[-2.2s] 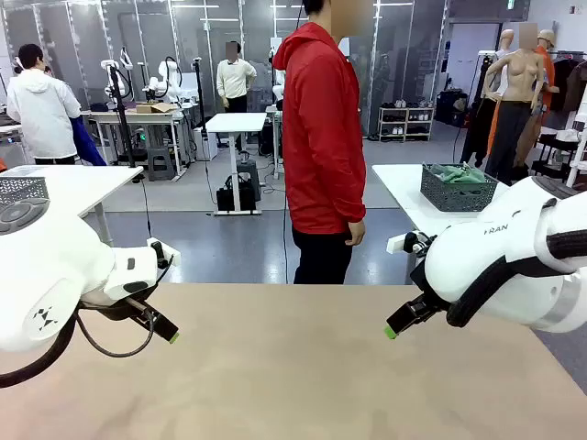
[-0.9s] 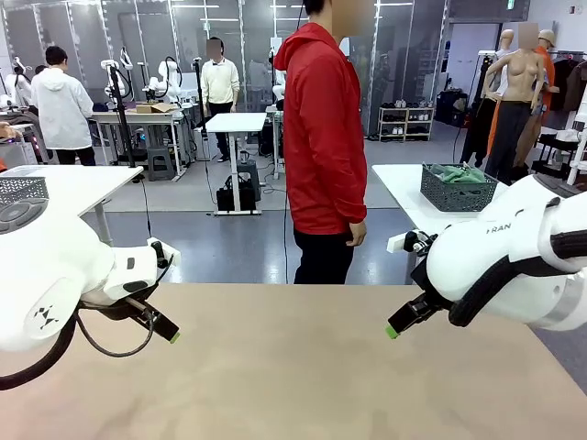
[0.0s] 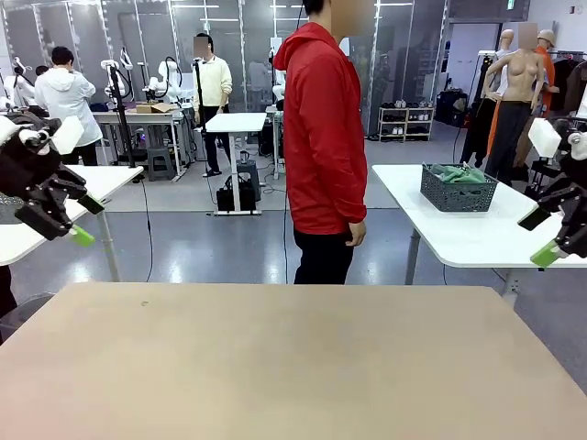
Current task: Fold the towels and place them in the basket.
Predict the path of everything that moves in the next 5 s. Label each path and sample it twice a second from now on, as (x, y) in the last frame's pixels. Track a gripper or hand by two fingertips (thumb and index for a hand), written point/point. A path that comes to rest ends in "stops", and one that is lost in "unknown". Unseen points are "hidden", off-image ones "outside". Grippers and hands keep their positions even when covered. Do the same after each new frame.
dark gray perforated basket: (459, 187) (459, 187) (459, 187) (459, 187) (459, 187) (459, 187) (459, 187) (459, 187) (459, 187) (451, 184) (447, 161)
green towel: (458, 177) (458, 177) (458, 177) (458, 177) (458, 177) (458, 177) (458, 177) (458, 177) (458, 177) (451, 175) (444, 153)
hand on the left: (362, 240)/(349, 245) (362, 239)/(347, 244) (360, 233)/(346, 237) (359, 226)/(345, 231) (360, 222)/(347, 226) (370, 224)/(357, 229) (393, 218)/(381, 225) (430, 199)/(424, 209) (463, 187)/(464, 197) (463, 175)/(465, 185) (461, 150)/(463, 160)
robot's left gripper: (88, 243)/(101, 213) (75, 253)/(99, 223) (75, 252)/(98, 222) (84, 239)/(106, 212) (68, 212)/(92, 193) (52, 199)/(74, 184) stops
robot's right gripper: (522, 229)/(535, 262) (517, 233)/(538, 265) (519, 231)/(539, 264) (524, 207)/(541, 235) (541, 179)/(563, 202) (568, 177)/outside (564, 185)/outside stops

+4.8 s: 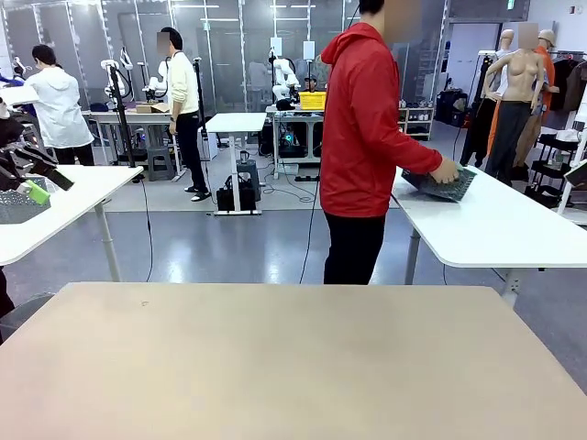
light blue towel: hidden hidden hidden (452, 108) (425, 165) hidden hidden (426, 168) stops
dark gray perforated basket: (439, 181) (458, 132) (465, 123) (467, 104) (468, 118) (464, 181) (502, 213) (529, 216) (535, 217) stops
green towel: (440, 171) (449, 125) (423, 173) (428, 174) stops
hand on the left: (455, 167)/(458, 177) (470, 126)/(471, 135) (473, 115)/(481, 121) (475, 101)/(482, 106) (477, 111)/(483, 118) (472, 171)/(477, 180) (445, 212)/(446, 221) (365, 234)/(354, 240) (378, 237)/(364, 243) (393, 236)/(378, 242) (389, 239)/(374, 245)
hand on the right: outside outside outside (435, 103)/(441, 104) (436, 109)/(443, 110) (444, 153)/(453, 157) (476, 182)/(488, 182) (497, 184)/(511, 180) (446, 181)/(452, 188) (435, 160)/(435, 168) (437, 146)/(439, 150)

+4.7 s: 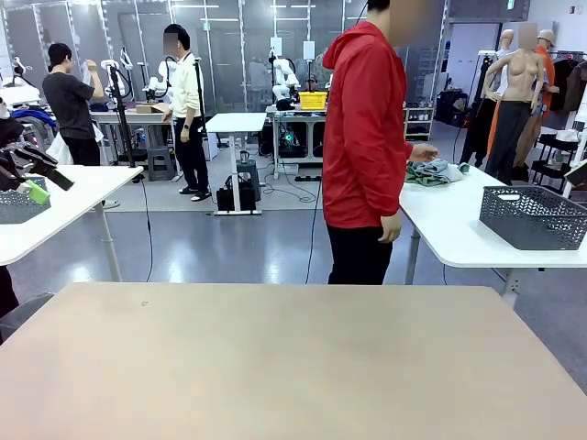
light blue towel: (427, 168) (426, 162) (438, 151) (422, 162) (356, 201) (309, 220) (268, 229) (255, 277) (262, 337) (269, 368) (269, 368)
hand on the left: (397, 236)/(382, 242) (384, 241)/(369, 248) (393, 217)/(383, 225) (404, 159)/(407, 172) (350, 161)/(350, 173) (271, 201)/(266, 209) (210, 193)/(208, 202) (173, 185)/(162, 202) (194, 254)/(186, 271) (207, 292)/(200, 307) (245, 265)/(240, 275)
hand on the right: (436, 149)/(435, 158) (439, 144)/(442, 144) (445, 120)/(454, 116) (427, 105)/(431, 106) (372, 142)/(368, 150) (335, 176)/(331, 184) (315, 187)/(310, 197) (327, 186)/(323, 197) (334, 257)/(333, 268) (343, 289)/(351, 301) (352, 255)/(362, 266)

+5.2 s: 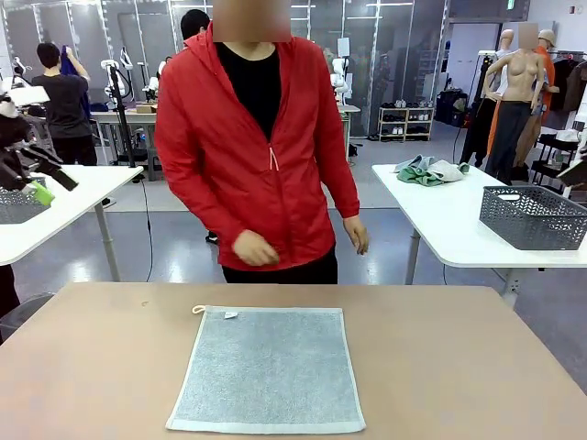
gray towel: (415, 165) (415, 165) hidden hidden hidden hidden (412, 164) (410, 157) (408, 145) (413, 158) (417, 181)
hand on the left: (274, 254)/(273, 263) (306, 257)/(301, 267) (359, 253)/(349, 262) (393, 248)/(380, 255) (408, 256)/(401, 263) outside (397, 190)/(394, 197) (407, 171)/(405, 179) (423, 141)/(423, 149) (439, 137)/(440, 145) (437, 160)/(436, 170)
hand on the right: (355, 245)/(360, 254) (353, 231)/(354, 241) (369, 214)/(367, 220) outside outside outside (408, 153)/(414, 159) (410, 138)/(416, 141) (412, 114)/(419, 113) (412, 124)/(419, 125) (409, 139)/(414, 144)
robot's left gripper: (52, 201)/(75, 188) (122, 237)/(137, 219) (139, 308)/(153, 282) (132, 316)/(146, 288) (136, 321)/(151, 292) (165, 372)/(184, 336) (173, 422)/(190, 376) (160, 432)/(180, 384) (157, 433)/(177, 387) (158, 435)/(177, 388) outside/(177, 398)
robot's right gripper: (559, 184)/(585, 199) (470, 207)/(484, 226) (412, 265)/(413, 294) (408, 275)/(409, 304) (405, 277)/(406, 307) (375, 330)/(382, 369) (364, 376)/(368, 419) (359, 389)/(361, 434) (358, 395)/(361, 438) (358, 397)/outside (353, 412)/outside

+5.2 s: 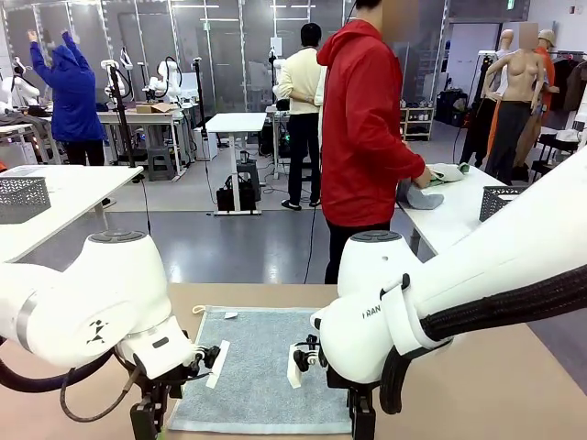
gray towel: (417, 192) (440, 161) (463, 171) (448, 185) (433, 198) (435, 198) (435, 200) stops
hand on the left: (431, 175)/(428, 185) (476, 137)/(478, 145) (461, 152)/(462, 161) (454, 166)/(451, 175) (447, 180)/(440, 189) (466, 188)/(462, 196) (460, 201)/(462, 208) (449, 199)/(446, 207) (441, 200)/(435, 210) (437, 206)/(431, 216) (436, 207)/(430, 217)
hand on the right: (406, 145)/(411, 150) (437, 124)/(447, 125) (427, 142)/(434, 147) (422, 150)/(429, 155) (417, 159)/(424, 163) outside outside outside outside (443, 190)/(451, 192) (442, 191)/(451, 192)
robot's left gripper: outside/(179, 402) outside/(184, 407) outside/(184, 411) outside/(184, 413) outside/(187, 415) outside/(188, 414) (178, 436)/(187, 414) (179, 433)/(186, 417) (182, 426)/(183, 424) stops
robot's right gripper: (353, 414)/outside (353, 414)/outside (354, 416)/outside (354, 421)/outside (353, 423)/outside (353, 422)/outside (353, 422)/outside (354, 426)/outside (354, 432)/(355, 434) stops

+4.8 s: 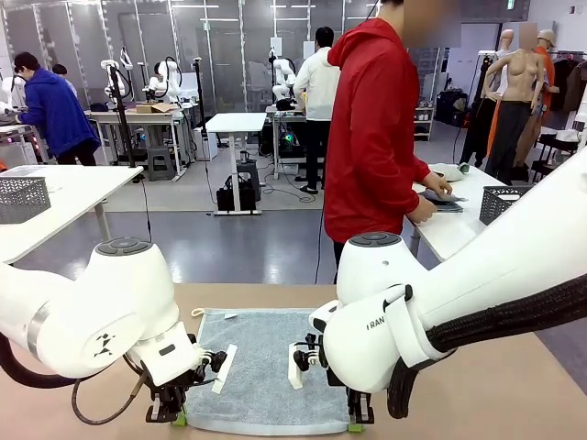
light blue towel: (269, 370) (271, 363) (273, 357) (271, 347) (271, 348) (271, 344) (269, 341) (266, 336) (267, 332) (267, 333) (267, 337)
gray towel: (439, 200) (439, 201) (439, 201) (440, 204) (452, 221) hidden hidden (466, 236) stops
hand on the left: (436, 208)/(429, 218) (438, 205)/(432, 215) (439, 203)/(435, 212) (441, 203)/(438, 212) (462, 215)/(468, 225) outside outside (419, 238)/(402, 243) outside outside outside
hand on the right: (442, 191)/(451, 192) outside outside outside outside outside outside outside (414, 221)/(403, 226) outside (418, 129)/(425, 131)
robot's left gripper: (182, 425)/(183, 424) (189, 418)/(190, 416) (204, 375)/(205, 373) (187, 365)/(187, 364) (187, 367)/(187, 365) (185, 361)/(186, 359) (188, 335)/(188, 334) (191, 310)/(191, 309) (194, 306)/(194, 305) (196, 306)/(196, 305) (200, 314)/(200, 313)
robot's right gripper: (354, 432)/(354, 433) (352, 427)/(352, 429) (351, 391)/(351, 393) (355, 382)/(355, 384) (355, 382)/(355, 383) (355, 378)/(356, 380) (352, 344)/(352, 345) (341, 316)/(341, 318) (341, 307)/(341, 308) (340, 307)/(340, 308) (335, 312)/(335, 313)

